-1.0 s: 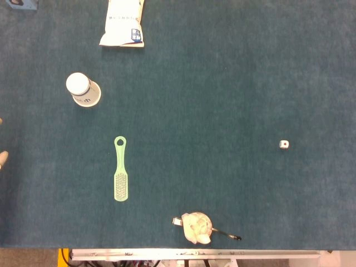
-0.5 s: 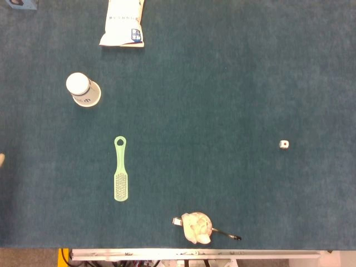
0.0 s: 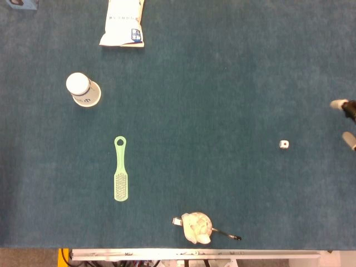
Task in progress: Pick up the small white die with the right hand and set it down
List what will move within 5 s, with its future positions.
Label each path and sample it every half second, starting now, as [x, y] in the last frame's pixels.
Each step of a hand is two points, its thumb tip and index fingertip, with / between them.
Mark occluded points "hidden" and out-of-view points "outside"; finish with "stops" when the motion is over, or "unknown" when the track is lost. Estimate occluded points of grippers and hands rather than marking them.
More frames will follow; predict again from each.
small white die: [284, 145] [284, 145] [284, 145] [284, 145] [284, 145] [284, 145] [284, 145] [284, 145] [289, 145] [295, 143] [297, 143]
right robot hand: [345, 135]/[332, 105] [316, 132]/[298, 118] [311, 139]/[302, 137] [306, 141]/[300, 143] [301, 141]/[290, 139] [291, 141]/[279, 138] [289, 144]/[277, 141] [289, 144]/[278, 143] [296, 146]/[285, 145] [305, 146]/[294, 144] [311, 153]/[299, 151]

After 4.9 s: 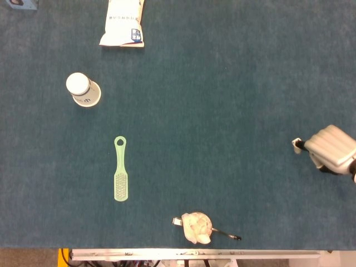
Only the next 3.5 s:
small white die: [297, 143] [297, 143] [296, 143] [295, 141] [293, 137] [293, 135] stops
right robot hand: [310, 153]/[298, 151] [312, 152]/[300, 151] [313, 149]/[301, 147] [311, 146]/[299, 145] [308, 143]/[295, 140] [311, 139]/[296, 133] outside outside

